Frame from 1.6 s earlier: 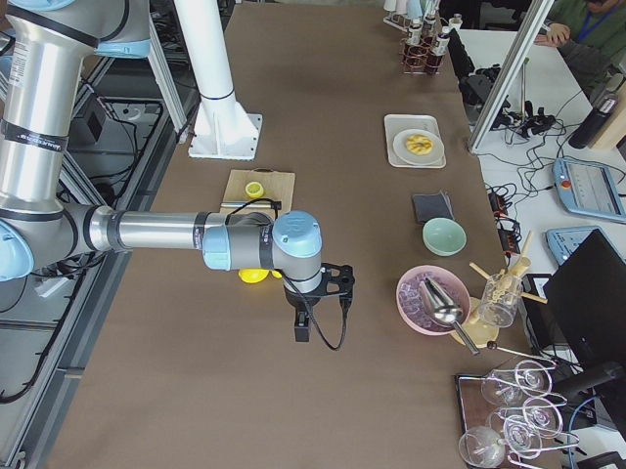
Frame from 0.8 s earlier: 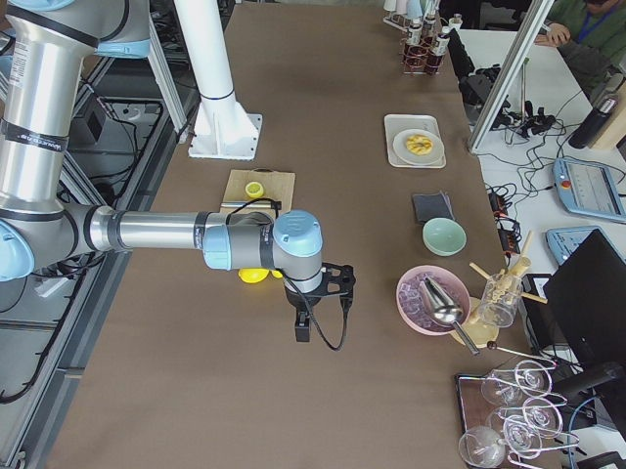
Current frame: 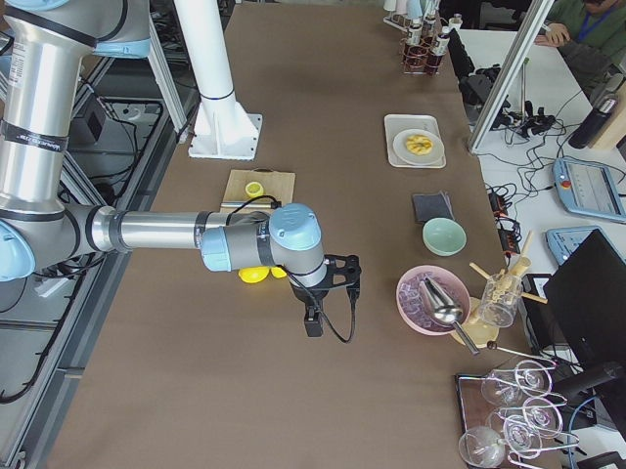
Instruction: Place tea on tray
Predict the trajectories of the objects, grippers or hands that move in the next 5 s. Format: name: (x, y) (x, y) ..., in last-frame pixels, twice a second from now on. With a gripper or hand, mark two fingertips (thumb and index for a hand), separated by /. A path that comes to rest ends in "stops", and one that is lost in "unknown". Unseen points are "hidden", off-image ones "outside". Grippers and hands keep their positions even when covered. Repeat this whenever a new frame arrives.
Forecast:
robot's left gripper: outside outside/(342, 0) outside outside outside outside (415, 3)/(413, 12) (416, 8)/(416, 16) (416, 13)/(416, 21) (415, 20)/(416, 26) (415, 21)/(415, 26)
robot's right gripper: (320, 297)/(319, 331) (320, 293)/(318, 329) (323, 288)/(324, 323) (328, 284)/(332, 319) (331, 283)/(337, 317) (335, 286)/(341, 320) stops

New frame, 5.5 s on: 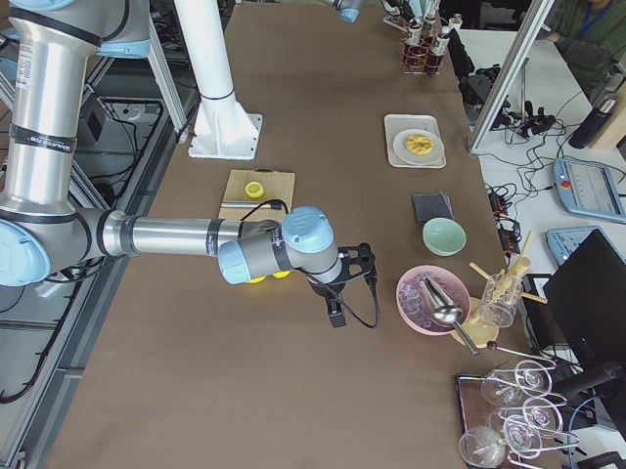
dark tea bottle with white cap: (413, 46) (415, 38) (416, 31) (411, 20) (406, 10) (395, 15) (373, 56) (357, 79) (342, 101) (332, 114) (332, 115)
robot's left gripper: (415, 20)/(415, 24) (416, 20)/(416, 23) (421, 9)/(421, 12) outside outside outside (385, 23)/(380, 25) (350, 75)/(344, 78) (337, 90)/(331, 93) stops

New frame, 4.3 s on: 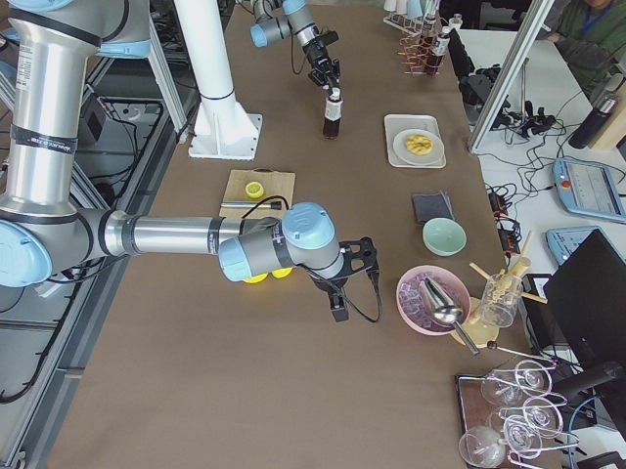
robot's left gripper: (337, 92)/(331, 95) (336, 93)/(330, 96) (336, 93)/(330, 96) (340, 85)/(324, 93) (351, 69)/(336, 79) (363, 38)/(354, 45) (358, 11)/(352, 19) (348, 0)/(342, 9) stops
robot's right gripper: (338, 280)/(344, 314) (338, 280)/(344, 313) (338, 280)/(344, 313) (338, 278)/(344, 312) (341, 271)/(348, 305) (346, 264)/(354, 298) (355, 246)/(366, 278) (372, 180)/(392, 203) (361, 117)/(381, 135) (345, 90)/(361, 105) (331, 87)/(346, 101)

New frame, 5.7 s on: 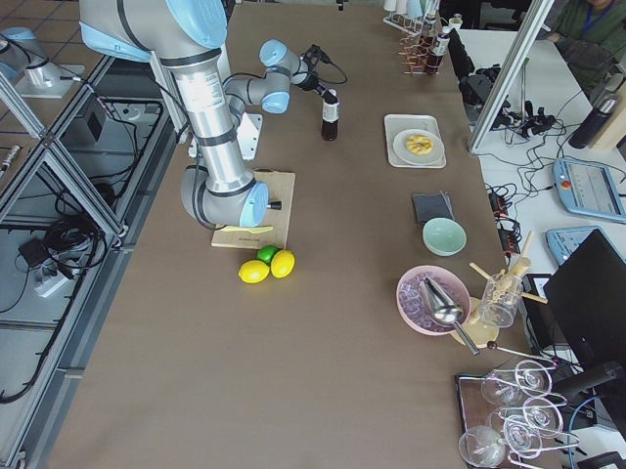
dark tea bottle with white cap: (331, 115) (331, 115) (331, 115) (334, 114) (338, 112) (357, 102) (376, 93) (396, 98) (407, 101) stops
robot's right gripper: (322, 89)/(335, 101) (326, 87)/(339, 99) (329, 89)/(341, 100) (333, 93)/(338, 97) (338, 88)/(343, 93) (363, 71)/(367, 76) (392, 63)/(396, 68) (412, 71)/(417, 75) (416, 78)/(419, 82) (414, 81)/(417, 85) (412, 81)/(416, 86)

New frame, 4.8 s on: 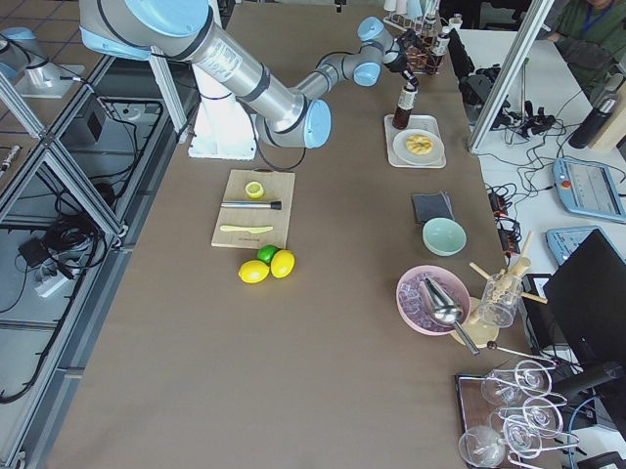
hand on the left: (556, 34)/(560, 38) (556, 34)/(560, 38) (556, 34)/(560, 38) (556, 34)/(560, 38) (556, 34)/(560, 38) (556, 34)/(560, 38) (556, 34)/(560, 38) (556, 34)/(560, 38) (556, 34)/(560, 38) (571, 18)/(575, 19) (590, 5)/(593, 2)
robot's left gripper: (344, 4)/(339, 12) (344, 4)/(339, 11) (344, 4)/(339, 11) (344, 4)/(338, 11) (339, 0)/(335, 8) outside/(333, 5) outside/(333, 0) stops
robot's right gripper: (412, 81)/(416, 86) (411, 77)/(417, 85) (410, 62)/(419, 77) (400, 69)/(406, 86) (392, 110)/(395, 129) (369, 178)/(375, 200) (334, 253)/(339, 280) (316, 296)/(317, 328) (308, 319)/(309, 352) (309, 327)/(310, 361) (305, 329)/(307, 364)

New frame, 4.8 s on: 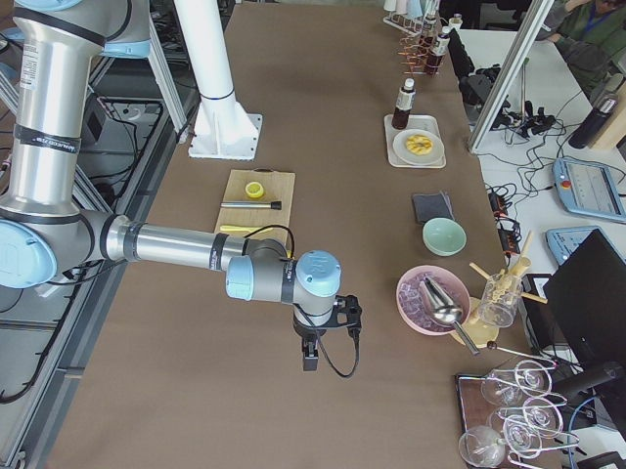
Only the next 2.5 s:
hand on the left: (587, 2)/(590, 0) (595, 10)/(598, 7) (603, 18)/(606, 15) (597, 28)/(598, 26) (566, 42)/(565, 43) (536, 55)/(531, 61)

